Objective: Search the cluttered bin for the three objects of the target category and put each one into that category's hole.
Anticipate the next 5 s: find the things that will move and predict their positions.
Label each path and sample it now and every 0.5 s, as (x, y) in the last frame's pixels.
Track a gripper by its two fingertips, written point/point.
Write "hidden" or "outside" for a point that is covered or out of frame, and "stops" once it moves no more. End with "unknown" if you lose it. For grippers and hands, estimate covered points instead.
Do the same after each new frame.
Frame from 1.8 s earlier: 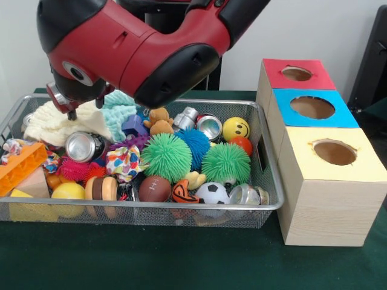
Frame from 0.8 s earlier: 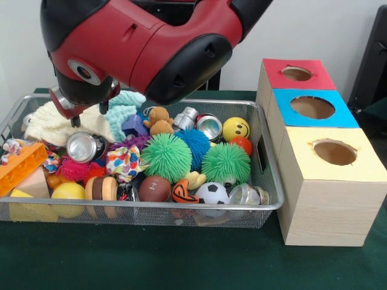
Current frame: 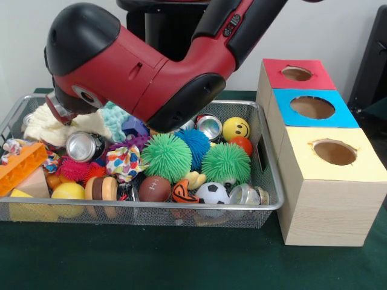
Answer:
cream cloth: (68, 123) (67, 124) (68, 126) (71, 127) (74, 128) (89, 137) (141, 145) (203, 149) (219, 155) (215, 164) (211, 177)
gripper: (87, 112)/(69, 123) (86, 114)/(68, 125) (75, 125)/(74, 126) (78, 130)/(78, 130) (86, 126)/(86, 126) (95, 110)/(95, 110) (148, 100)/(148, 100) (206, 87)/(206, 87) (229, 93)/(229, 93) (212, 99)/(212, 99) (215, 94)/(207, 100)

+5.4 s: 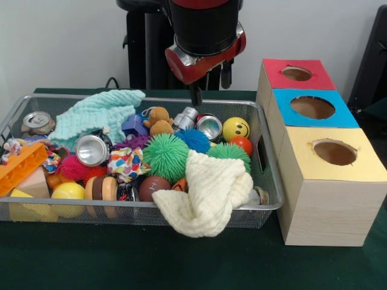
gripper: (221, 89)/(201, 102) (183, 73)/(161, 84) (150, 69)/(128, 78) (131, 67)/(108, 75) (112, 78)/(89, 84) (96, 94)/(73, 100) (96, 96)/(72, 102) (97, 101)/(74, 108) (99, 110)/(77, 116) (99, 115)/(79, 122) (97, 120)/(77, 127)

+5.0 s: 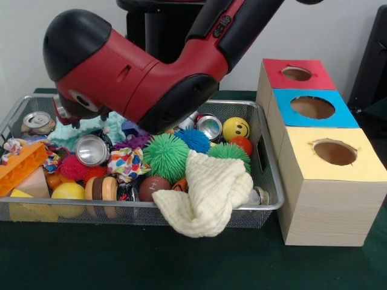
light turquoise cloth: (96, 122) (91, 128) (88, 131) (88, 132) (89, 132) (92, 131) (101, 125) (114, 115) (136, 103) (169, 101) (193, 102)
crushed black and red can: (94, 149) (94, 149) (94, 149) (94, 149) (94, 149) (96, 149) (98, 151) (98, 155) (99, 157) (99, 157) (95, 155)
small brown plush toy: (159, 122) (159, 122) hidden hidden hidden hidden hidden (159, 122) (161, 123) (165, 126) (170, 128)
gripper: (97, 120)/(77, 127) (90, 125)/(70, 132) (94, 131)/(74, 138) (93, 131)/(79, 137) (89, 132)/(89, 132) (90, 131)/(90, 131) (101, 121)/(101, 121) (120, 98)/(120, 98) (145, 78)/(145, 78) (179, 70)/(179, 70) (197, 62)/(197, 62)

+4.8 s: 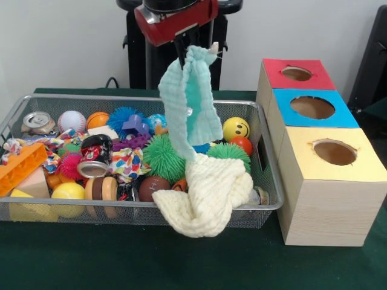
light turquoise cloth: (190, 103) (198, 101) (204, 106) (206, 110) (203, 131) (197, 164) stops
gripper: (191, 66)/(191, 66) (203, 62)/(203, 62) (210, 64)/(210, 64) (212, 69)/(212, 69) (223, 63)/(201, 75) (225, 63)/(202, 76) (198, 73)/(174, 83) (146, 78)/(120, 86) (105, 81)/(76, 86) (78, 97)/(47, 99) (60, 116)/(27, 117)

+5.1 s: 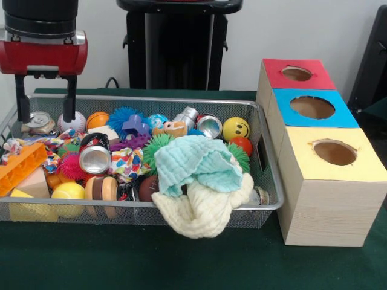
gripper: (59, 118)/(26, 120) (57, 133)/(24, 135) (45, 153)/(13, 155) (39, 165)/(10, 169) (40, 176)/(12, 181) (36, 168)/(9, 174) (35, 157)/(9, 163) (38, 161)/(13, 169) (23, 149)/outside (16, 144)/outside (27, 151)/(2, 159)

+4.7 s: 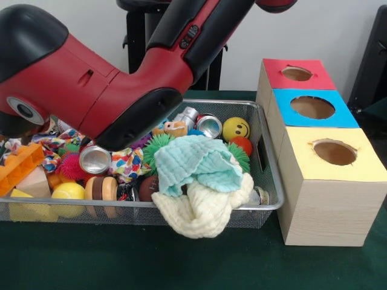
long orange toy brick: (18, 169) (18, 169) (18, 169) (18, 169) (18, 169) (17, 168) (12, 166) (8, 164) stops
gripper: (17, 144)/outside (36, 158)/(11, 165) (42, 155)/(17, 163) (35, 148)/(11, 156) (33, 146)/(8, 154) (50, 158)/(26, 166) (37, 155)/(12, 160) (25, 152)/outside (26, 153)/(0, 154) (26, 155)/(1, 155) (58, 150)/(33, 150)

